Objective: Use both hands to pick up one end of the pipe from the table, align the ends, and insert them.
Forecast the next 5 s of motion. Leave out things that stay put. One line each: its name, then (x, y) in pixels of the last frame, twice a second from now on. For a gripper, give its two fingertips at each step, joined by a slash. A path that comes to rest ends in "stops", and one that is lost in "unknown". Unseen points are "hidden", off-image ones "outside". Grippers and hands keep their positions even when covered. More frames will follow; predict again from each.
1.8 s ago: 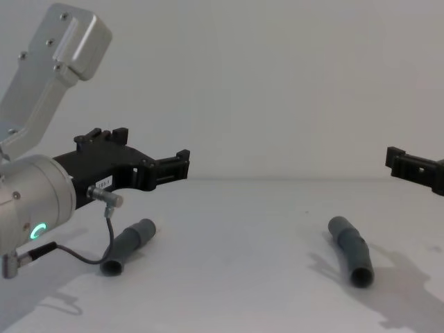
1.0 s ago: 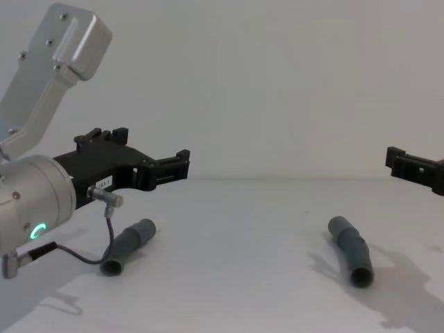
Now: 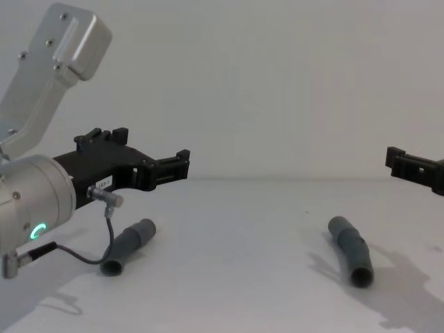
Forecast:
robot's left gripper: (129, 132)/(187, 155) (129, 132)/(187, 155) (129, 132)/(187, 155) (128, 133)/(186, 156) (108, 154)/(168, 172) (75, 192)/(139, 206) (64, 217)/(129, 230) (58, 227)/(121, 242) (65, 225)/(127, 237) (73, 221)/(133, 231) (84, 226)/(141, 238)

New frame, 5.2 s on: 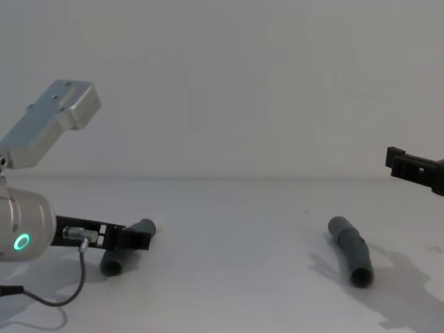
robot's left gripper: (90, 225)/(146, 238) (98, 230)/(153, 245) (103, 233)/(153, 247) (116, 237)/(141, 244) (120, 238)/(136, 243) stops
robot's right gripper: (386, 153)/outside (386, 153)/outside (386, 153)/outside (386, 153)/outside (386, 153)/outside (386, 153)/outside (384, 156)/outside (373, 182)/(436, 174) (360, 200)/(421, 193) (352, 214)/(413, 207) (338, 222)/(398, 213)

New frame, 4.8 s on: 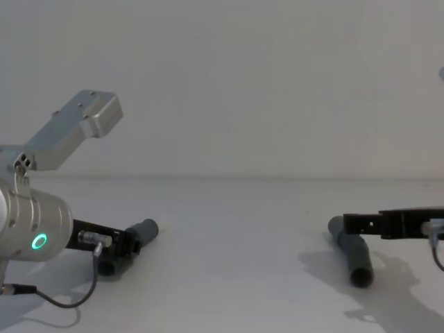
gray corrugated pipe with socket: (352, 250) (352, 250) (352, 250) (352, 250) (352, 250) (352, 250) (353, 250) (354, 251) (354, 252) (350, 241) (344, 227)
robot's right gripper: (344, 219)/(404, 211) (333, 226)/(392, 218) (329, 235)/(389, 229) (325, 239)/(385, 233) (323, 243)/(382, 236) (320, 246)/(379, 238) (330, 246)/(368, 240) (342, 244)/(357, 242) (343, 244)/(357, 242) (343, 244)/(356, 242) (337, 236)/(350, 233)

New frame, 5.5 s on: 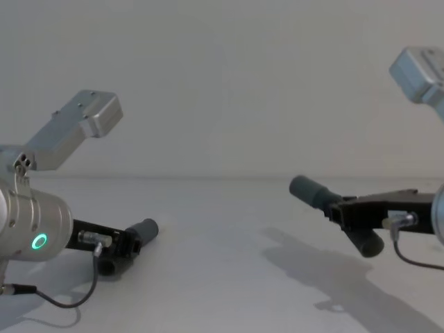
gray pipe with white connector: (129, 246) (129, 246) (129, 246) (129, 246) (129, 246) (129, 246) (132, 232) (141, 205) (145, 192) (146, 197) (149, 201)
gray corrugated pipe with socket: (338, 213) (330, 221) (321, 230) (316, 237) (316, 230) (314, 236) stops
robot's left gripper: (120, 238)/(136, 243) (120, 238)/(136, 243) (120, 238)/(136, 243) (120, 238)/(136, 243) (120, 238)/(136, 243) (120, 238)/(136, 243) (125, 226)/(140, 232) (135, 197)/(149, 206) (139, 185)/(149, 198) (132, 192)/(140, 208) (141, 194)/(149, 211)
robot's right gripper: (325, 205)/(338, 202) (318, 197)/(329, 191) (312, 231)/(321, 221) (309, 244)/(317, 231) (309, 238)/(316, 224) (308, 243)/(315, 228) stops

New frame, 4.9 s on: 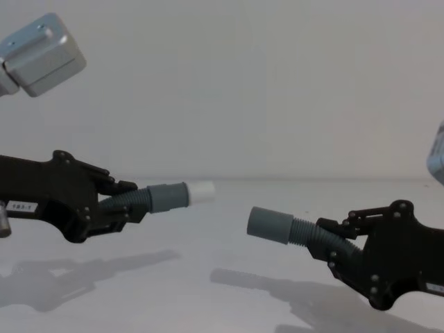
gray pipe with white connector: (146, 200) (156, 204) (159, 208) (168, 205) (178, 206) (179, 208) (181, 205) (186, 200) (188, 199) (190, 200) (192, 201)
gray corrugated pipe with socket: (314, 239) (318, 235) (326, 228) (325, 225) (326, 221) (328, 220) (328, 218) (326, 213) (328, 212) (331, 213) (333, 214)
robot's left gripper: (139, 193)/(146, 210) (148, 197)/(156, 214) (151, 200)/(158, 217) (161, 197)/(168, 214) (172, 197)/(177, 214) (173, 202)/(178, 219) (172, 191)/(177, 209) (179, 189)/(184, 206) (182, 193)/(187, 210) (184, 191)/(188, 208) (187, 191)/(191, 209)
robot's right gripper: (308, 246)/(315, 230) (311, 245)/(317, 229) (320, 236)/(327, 220) (319, 233)/(325, 218) (320, 230)/(325, 214) (323, 228)/(328, 213) (322, 233)/(327, 218) (320, 223)/(325, 208) (320, 214)/(325, 199) (324, 220)/(329, 205) (328, 224)/(333, 208)

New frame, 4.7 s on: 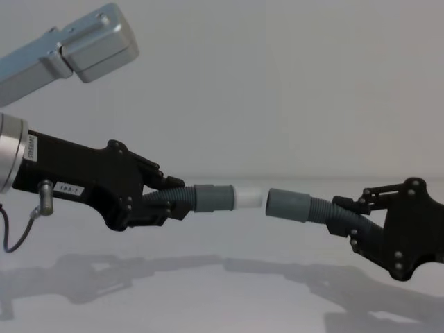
gray pipe with white connector: (191, 200) (193, 202) (192, 203) (194, 204) (196, 206) (196, 206) (194, 205) (190, 205) (186, 204) stops
robot's left gripper: (185, 190)/(189, 208) (187, 193)/(190, 210) (186, 194)/(189, 211) (187, 193)/(190, 211) (191, 195)/(194, 213) (192, 195)/(195, 212) (190, 192)/(192, 210) (187, 191)/(190, 209) (184, 192)/(187, 209) (176, 193)/(179, 210) (175, 194)/(178, 211)
robot's right gripper: (326, 223)/(331, 208) (328, 224)/(332, 208) (326, 223)/(331, 207) (329, 224)/(333, 208) (328, 223)/(332, 207) (323, 223)/(327, 207) (321, 221)/(325, 205) (322, 216)/(326, 200) (322, 215)/(326, 199) (322, 216)/(325, 200) (320, 218)/(324, 202)

